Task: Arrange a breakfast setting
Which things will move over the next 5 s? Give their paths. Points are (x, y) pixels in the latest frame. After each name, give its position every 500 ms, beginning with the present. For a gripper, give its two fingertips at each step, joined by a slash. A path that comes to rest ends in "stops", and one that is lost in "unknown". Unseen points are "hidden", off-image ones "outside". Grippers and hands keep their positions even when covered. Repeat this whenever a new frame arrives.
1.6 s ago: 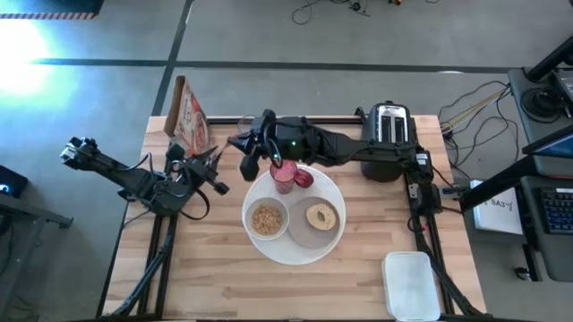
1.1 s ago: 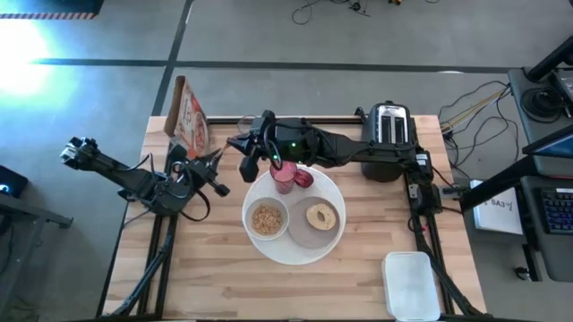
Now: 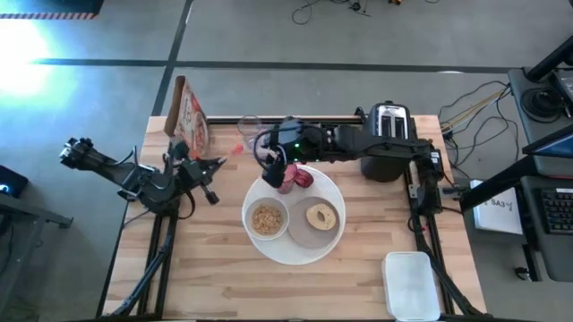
spoon with orange handle: (224, 158) (223, 199) (220, 229) (223, 232) (229, 225) (232, 222) (235, 221) stops
robot's left gripper: (225, 157)/(225, 157) (232, 199)/(232, 199) (219, 225)/(219, 225) (223, 227)/(223, 227) (229, 219)/(229, 219) (234, 217)/(234, 217) (237, 216)/(237, 216) (238, 214)/(238, 214) (238, 215)/(238, 215) (238, 215)/(238, 215) (237, 220)/(237, 220)
robot's right gripper: (258, 153)/(262, 144) (277, 154)/(280, 147) (291, 159)/(294, 152) (313, 163)/(315, 155) (327, 162)/(329, 155) (339, 153)/(341, 146) (348, 169)/(350, 163) (351, 176)/(352, 170) stops

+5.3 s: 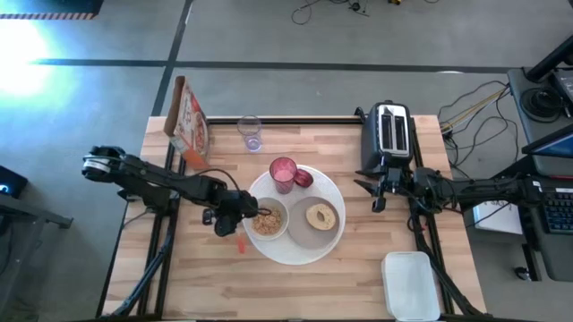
robot's left gripper: (240, 221)/(240, 221) (243, 215)/(243, 215) (245, 209)/(244, 209) (245, 202)/(240, 203) (238, 200)/(234, 203) (241, 198)/(238, 201) (240, 192)/(238, 196) (232, 192)/(232, 198) (229, 189)/(229, 196) stops

